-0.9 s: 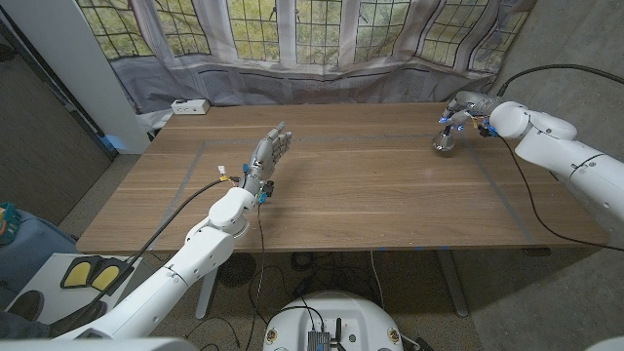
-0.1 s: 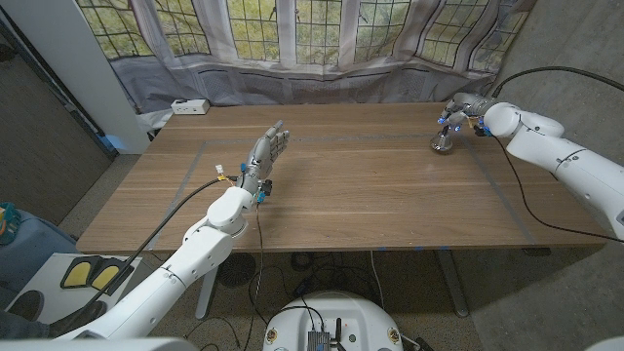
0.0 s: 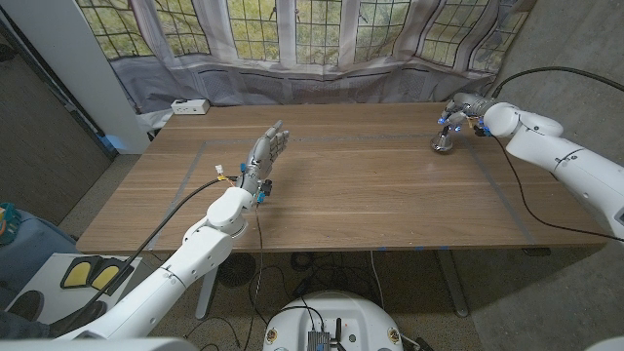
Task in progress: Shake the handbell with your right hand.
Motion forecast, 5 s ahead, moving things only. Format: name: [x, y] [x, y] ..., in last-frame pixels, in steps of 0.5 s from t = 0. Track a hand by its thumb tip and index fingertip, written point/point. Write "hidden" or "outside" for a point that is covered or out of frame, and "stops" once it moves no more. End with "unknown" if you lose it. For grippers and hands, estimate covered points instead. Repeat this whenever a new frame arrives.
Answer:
right robot hand: [446, 124]/[440, 122] [445, 124]/[439, 123] [445, 125]/[439, 125] [445, 127]/[440, 126] [446, 127]/[440, 126] [447, 129]/[441, 127] [448, 130]/[442, 126] [447, 130]/[443, 124] [445, 132]/[444, 121] [442, 129]/[445, 117] [439, 124]/[446, 111]

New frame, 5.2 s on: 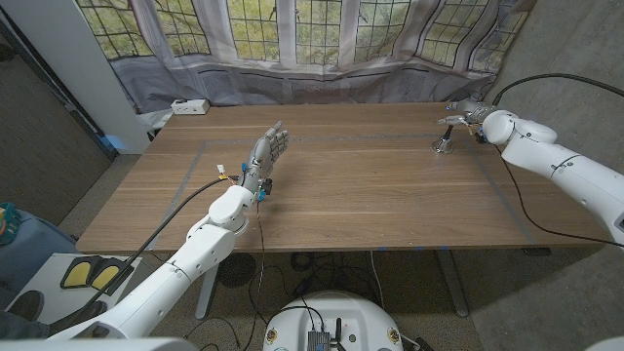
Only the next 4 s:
right robot hand: [438, 122]/[447, 108] [432, 114]/[444, 98] [428, 102]/[443, 85] [424, 94]/[440, 79] [422, 90]/[435, 79] [418, 89]/[427, 82] [413, 104]/[417, 89] [407, 113]/[412, 96] [403, 119]/[407, 103]

